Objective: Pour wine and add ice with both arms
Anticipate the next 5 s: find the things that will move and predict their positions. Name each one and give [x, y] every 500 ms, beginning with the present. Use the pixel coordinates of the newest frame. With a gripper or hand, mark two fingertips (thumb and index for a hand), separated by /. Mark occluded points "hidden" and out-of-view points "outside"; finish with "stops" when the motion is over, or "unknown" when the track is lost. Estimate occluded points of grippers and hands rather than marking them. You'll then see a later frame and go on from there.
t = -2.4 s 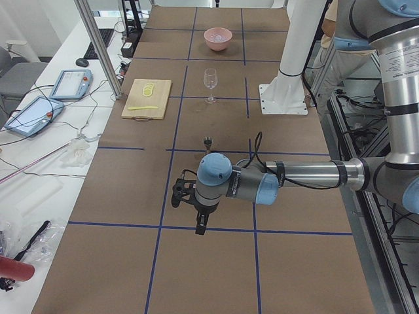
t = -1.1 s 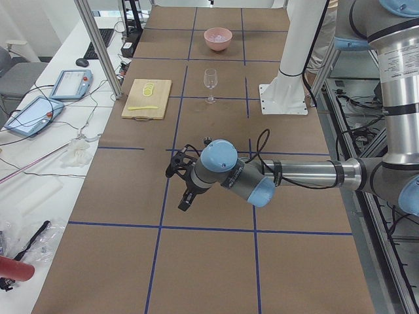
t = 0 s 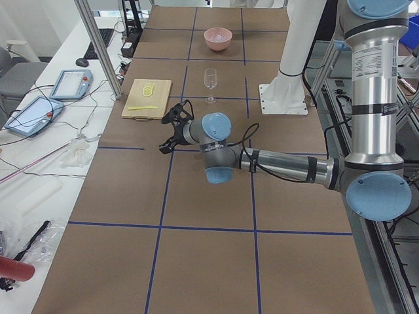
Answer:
hand on the left: outside outside outside outside outside [68, 14]/[66, 18] [77, 38]/[76, 43] [86, 56]/[86, 61] [93, 47]/[94, 52] [99, 39]/[103, 42] [92, 35]/[96, 38]
robot's left gripper: [161, 147]/[175, 132] [171, 131]/[181, 116] [186, 135]/[192, 121] [196, 141]/[200, 127] [201, 147]/[205, 133] [203, 153]/[207, 140] [204, 152]/[206, 146] [205, 152]/[206, 147] [205, 153]/[206, 148] [206, 152]/[207, 148] [206, 149]/[207, 146]

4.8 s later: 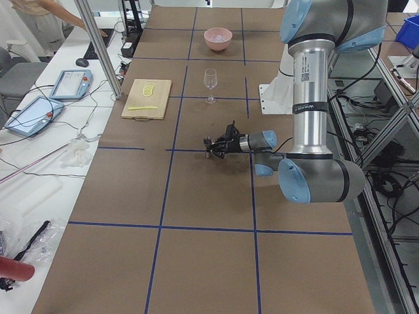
steel jigger: [208, 147] [206, 135] [205, 123] [203, 108] [202, 92] [201, 83] [200, 75] [200, 73] stops
hand on the left: [103, 35]/[107, 37] [78, 36]/[80, 39] [54, 38]/[53, 42] [49, 34]/[48, 38] [61, 30]/[60, 34] [59, 37]/[58, 41] [58, 42]/[57, 47] [68, 34]/[67, 38] [74, 21]/[73, 26] [78, 12]/[77, 18] outside
robot's left gripper: [206, 151]/[207, 148] [206, 146]/[207, 143] [205, 132]/[207, 129] [201, 111]/[203, 109] [200, 91]/[202, 90] [199, 79]/[201, 78] [198, 77]/[200, 78] [198, 75]/[200, 76] stops

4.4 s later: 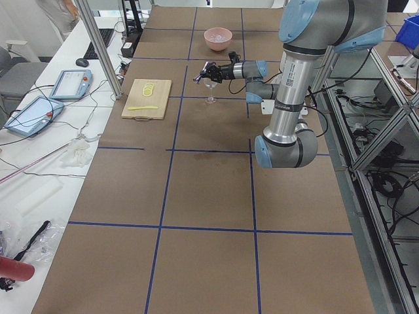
steel jigger: [202, 73] [202, 72] [202, 71] [203, 71] [203, 74] [204, 76] [201, 98] [197, 120] [194, 139] [196, 145] [201, 148]
robot's left gripper: [200, 74]/[201, 76] [200, 72]/[201, 76] [200, 69]/[201, 72] [199, 66]/[200, 70] [200, 65]/[201, 68] [202, 77]/[204, 78] [198, 96]/[200, 95] [194, 122]/[196, 120] [192, 142]/[194, 139] [196, 152]/[197, 149] [202, 152]/[204, 149]

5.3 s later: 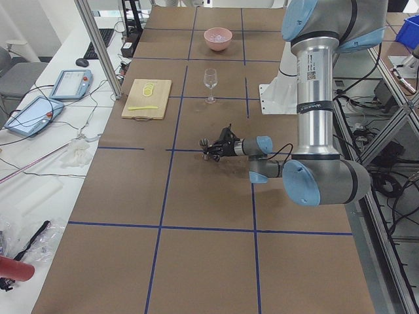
hand on the left: outside outside outside [31, 29]/[29, 34] [55, 43]/[53, 50] [77, 56]/[74, 63] [81, 57]/[80, 63] [85, 58]/[86, 63] stops
hand on the right: outside outside [105, 9]/[108, 12] [99, 12]/[103, 15] [98, 15]/[102, 16] stops
robot's left gripper: [204, 152]/[205, 149] [205, 153]/[207, 149] [203, 154]/[207, 143] [199, 146]/[204, 132] [191, 140]/[197, 126] [162, 147]/[174, 136] [137, 171]/[155, 160] [161, 222]/[175, 204] [196, 239]/[202, 215] [199, 237]/[205, 214] [195, 234]/[202, 210]
robot's right gripper: [208, 4]/[207, 0] [208, 4]/[207, 0] [208, 4]/[207, 0] [208, 4]/[207, 0] [207, 4]/[206, 0] [207, 4]/[206, 0] [207, 3]/outside [207, 3]/outside [209, 11]/[206, 6] [211, 23]/[210, 18] [217, 33]/[217, 28]

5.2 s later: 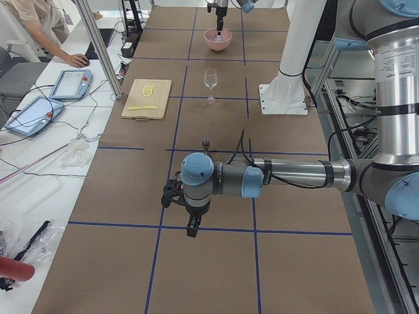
clear ice cube: [219, 39] [219, 39] [219, 38] [219, 37] [215, 43] [211, 49] [209, 55] [210, 61] [211, 67] [211, 73] [211, 78]
robot's left gripper: [194, 233]/[201, 210] [193, 232]/[200, 209] [192, 231]/[199, 208] [190, 230]/[198, 208] [189, 229]/[197, 206] [188, 226]/[197, 204] [187, 225]/[196, 203] [187, 225]/[196, 203] [188, 225]/[197, 203] stops
robot's right gripper: [218, 36]/[217, 31] [219, 39]/[218, 35] [219, 40]/[218, 37] [218, 38]/[217, 37] [212, 36]/[211, 35] [209, 43]/[208, 41] [210, 59]/[210, 57] [212, 69]/[212, 66] [211, 70]/[212, 66] [211, 70]/[212, 62] [204, 57]/[204, 49]

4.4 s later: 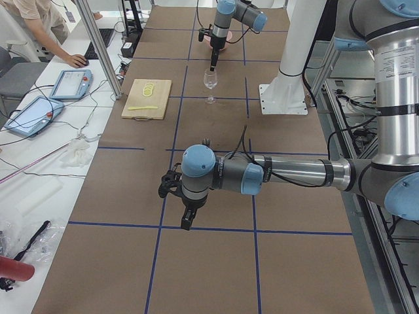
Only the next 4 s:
clear ice cube: [211, 71] [211, 76] [211, 81] [210, 85] stops
robot's right gripper: [211, 71]/[212, 63] [206, 63]/[206, 54] [198, 42]/[197, 34] [200, 23]/[198, 16] [211, 14]/[211, 7] [214, 9]/[213, 2] stops

